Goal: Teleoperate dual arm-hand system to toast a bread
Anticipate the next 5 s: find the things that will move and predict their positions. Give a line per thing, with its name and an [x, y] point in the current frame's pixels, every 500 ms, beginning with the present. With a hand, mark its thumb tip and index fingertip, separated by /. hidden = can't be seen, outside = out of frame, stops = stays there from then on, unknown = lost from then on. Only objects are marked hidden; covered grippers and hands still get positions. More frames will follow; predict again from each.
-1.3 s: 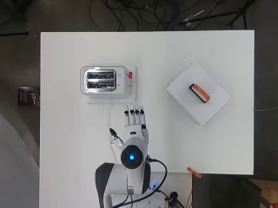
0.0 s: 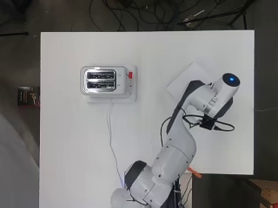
slice of bread with brown crust: hidden hidden [194, 89] [127, 78] [101, 75] [92, 77] [89, 77] [91, 76] [90, 77] [93, 75] [95, 76]
five-fingered robot hand: [195, 99]/[205, 87] [198, 96]/[204, 90] [195, 96]/[201, 90] [131, 82]/[131, 76] [106, 78]/[105, 72] [97, 80]/[96, 74] [93, 79]/[92, 73] [94, 79]/[93, 73] [94, 80]/[93, 74] [97, 78]/[96, 72] [98, 78]/[99, 72]

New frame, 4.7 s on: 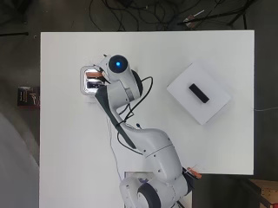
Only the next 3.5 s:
slice of bread with brown crust: [96, 75] [95, 77] [102, 75] stops
five-fingered robot hand: [99, 77]/[99, 71] [98, 79]/[98, 73] [103, 76]/[115, 53] [123, 78]/[135, 56] [128, 80]/[137, 69] [131, 82]/[136, 72] [132, 83]/[135, 75] [120, 80]/[129, 64]

